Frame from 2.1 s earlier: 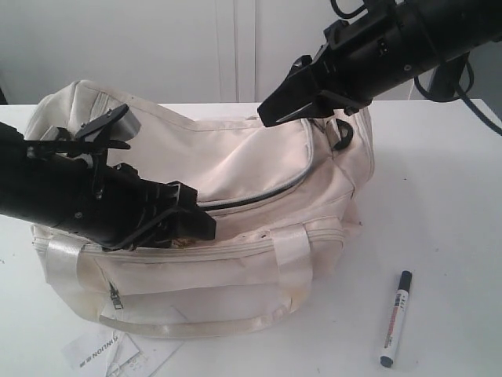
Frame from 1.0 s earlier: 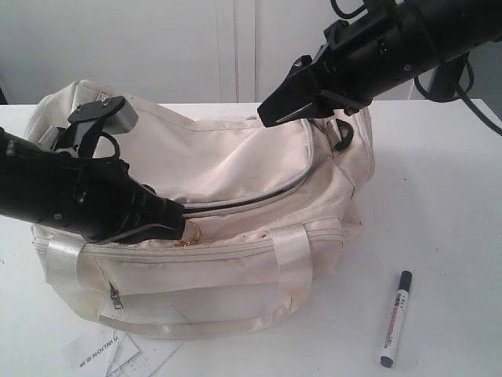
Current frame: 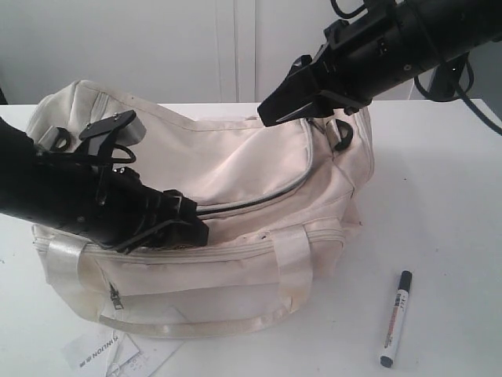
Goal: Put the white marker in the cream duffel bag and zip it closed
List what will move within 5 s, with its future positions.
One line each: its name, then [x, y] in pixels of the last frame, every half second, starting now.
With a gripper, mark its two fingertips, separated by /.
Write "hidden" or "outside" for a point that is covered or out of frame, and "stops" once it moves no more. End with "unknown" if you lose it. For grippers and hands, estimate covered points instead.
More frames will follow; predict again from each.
left gripper: [206, 237]/[197, 209] [208, 236]/[206, 201] [193, 224]/[194, 196] [179, 239]/[171, 206] [207, 253]/[213, 216] [206, 244]/[209, 209] [211, 249]/[214, 217] [208, 249]/[212, 214] [202, 246]/[207, 225] [190, 237]/[195, 228] [173, 259]/[179, 249]
right gripper: [265, 125]/[259, 112] [265, 125]/[259, 112] [265, 125]/[259, 112] [265, 132]/[257, 118] [265, 131]/[257, 117] [265, 130]/[257, 116] [265, 130]/[257, 116] [265, 130]/[257, 116] [265, 130]/[257, 116] [272, 142]/[263, 128] [288, 171]/[278, 159]

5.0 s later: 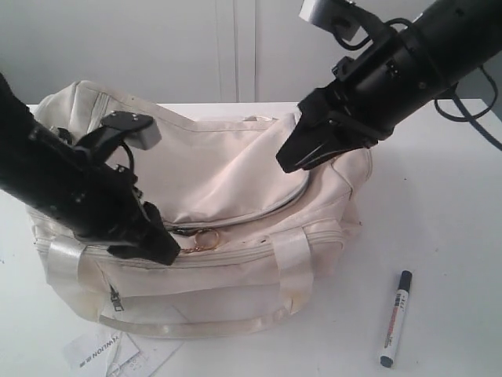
left gripper: [173, 259]/[179, 249] [100, 215]/[106, 196] [158, 251]/[165, 211] [193, 244]/[201, 227] [214, 244]/[219, 204] [213, 229]/[215, 171] [226, 236]/[232, 172] [227, 246]/[244, 179] [210, 233]/[227, 177] [177, 235]/[185, 203] [189, 241]/[199, 228]
right gripper: [288, 171]/[278, 159] [232, 216]/[216, 203] [282, 220]/[245, 212] [297, 210]/[273, 200] [298, 207]/[275, 197] [302, 200]/[278, 191] [296, 198]/[273, 191] [294, 197]/[272, 189] [294, 201]/[271, 194] [292, 202]/[268, 199] [306, 212]/[271, 211]

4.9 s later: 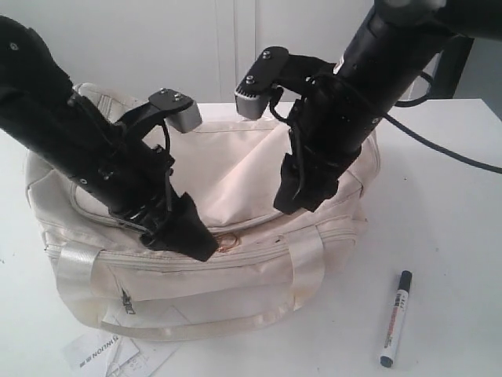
left gripper: [207, 258]/[217, 245] [147, 203]/[157, 190] [140, 200]/[149, 186] [139, 202]/[148, 189] [145, 205]/[154, 191] [155, 207]/[165, 192] [166, 209]/[175, 193] [189, 223]/[196, 208] [215, 240]/[220, 226] [241, 236]/[256, 214] [240, 231]/[254, 210]
right gripper: [306, 209]/[282, 209] [300, 224]/[248, 222] [289, 230]/[245, 223] [281, 223]/[241, 202] [277, 217]/[239, 189] [276, 212]/[238, 181] [274, 207]/[237, 174] [265, 201]/[231, 173] [254, 195]/[224, 174] stops

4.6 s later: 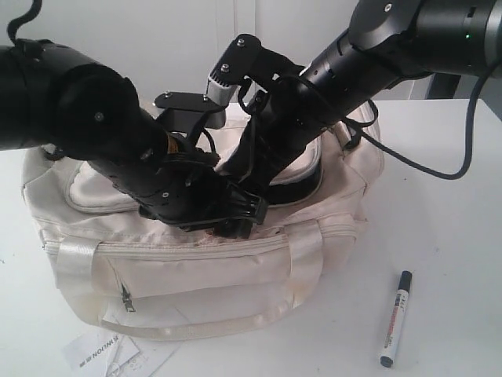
left gripper: [246, 235]/[264, 212] [238, 230]/[251, 210] [230, 226]/[239, 208] [210, 224]/[218, 207] [172, 227]/[182, 209] [175, 228]/[184, 210] [188, 229]/[195, 210] [211, 243]/[218, 226] [196, 235]/[204, 218] [171, 244]/[181, 227] [150, 248]/[161, 230]

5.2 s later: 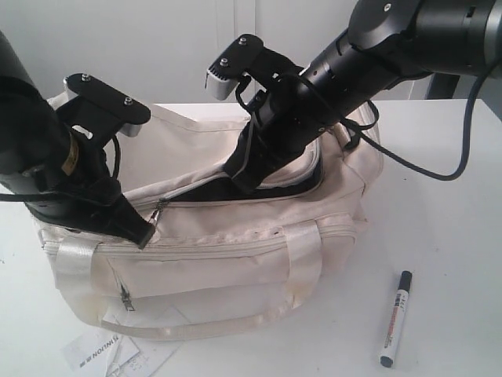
left gripper: [143, 247]/[154, 229] [177, 257]/[188, 240] [181, 259]/[191, 243] [165, 261]/[176, 244] [146, 253]/[158, 237] [116, 257]/[130, 241] [98, 267]/[114, 252] [84, 256]/[100, 242] [71, 244]/[86, 231] [65, 237]/[81, 223] [66, 229]/[82, 214]

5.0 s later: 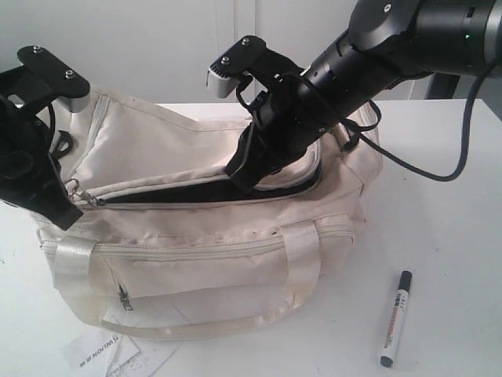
left gripper: [66, 229]/[82, 214] [71, 228]/[86, 213] [74, 227]/[89, 212] [74, 227]/[89, 212] [64, 229]/[80, 214] [52, 225]/[68, 210] [39, 219]/[55, 204] [36, 213]/[50, 198] [38, 204]/[51, 190] [45, 192]/[56, 179] [47, 187]/[58, 174]
right gripper: [242, 189]/[226, 171] [202, 210]/[174, 189] [169, 235]/[136, 209] [168, 237]/[143, 203] [172, 227]/[142, 193] [173, 229]/[145, 194] [174, 227]/[147, 192] [174, 225]/[147, 190] [174, 226]/[147, 190] stops

